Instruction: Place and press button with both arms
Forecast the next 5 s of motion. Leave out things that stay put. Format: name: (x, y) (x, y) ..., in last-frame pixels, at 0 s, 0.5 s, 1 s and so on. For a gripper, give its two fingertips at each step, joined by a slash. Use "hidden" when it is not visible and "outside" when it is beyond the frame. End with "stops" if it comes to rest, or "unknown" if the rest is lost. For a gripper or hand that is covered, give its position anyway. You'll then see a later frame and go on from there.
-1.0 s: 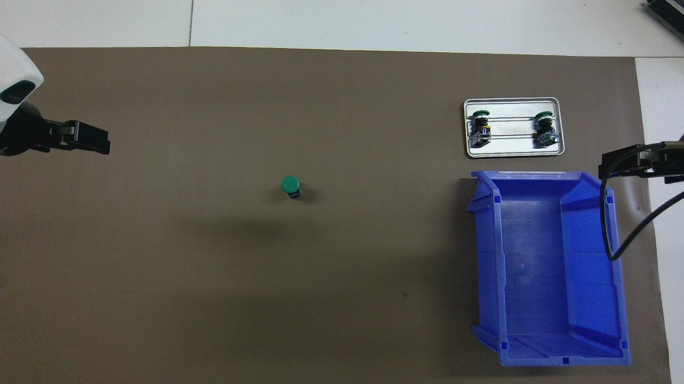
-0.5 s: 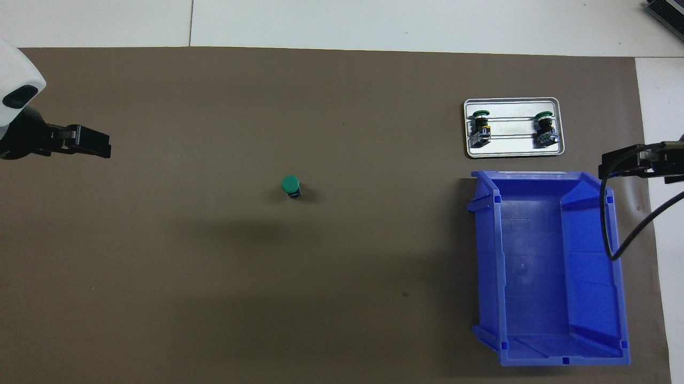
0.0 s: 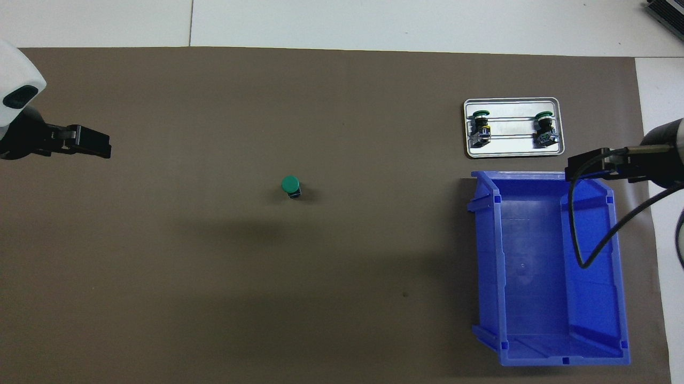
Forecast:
green push button: (291, 187) (291, 187) (291, 187) (291, 187) hidden hidden hidden hidden hidden (549, 162) (546, 180)
robot's right gripper: (617, 174)/(558, 173) (467, 189)/(416, 183) (351, 205)/(319, 197) (328, 197)/(295, 190) (318, 188)/(281, 185) (312, 186)/(276, 183) (304, 185)/(288, 184) (328, 170)/(313, 169) (457, 137)/(439, 137) (560, 153)/(541, 155) (551, 192)/(535, 193)

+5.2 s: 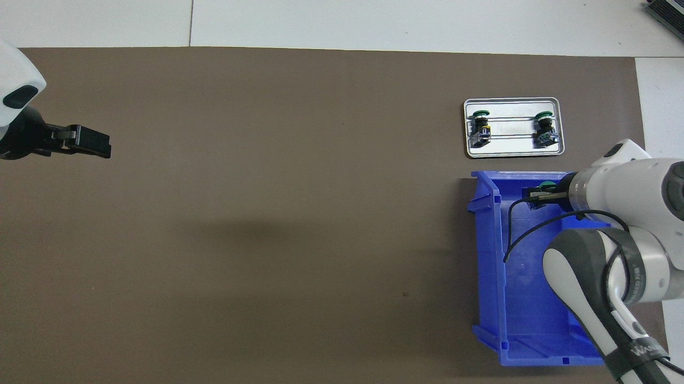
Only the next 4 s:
green push button: (544, 193) (542, 202) (538, 209) (534, 216) stops
robot's right gripper: (552, 198)/(536, 198) (544, 207)/(529, 207) (540, 214)/(525, 214) (544, 217)/(519, 216) (565, 207)/(524, 206) (597, 191)/(549, 190) (672, 185)/(611, 182) outside/(626, 179) (679, 184)/(615, 182)

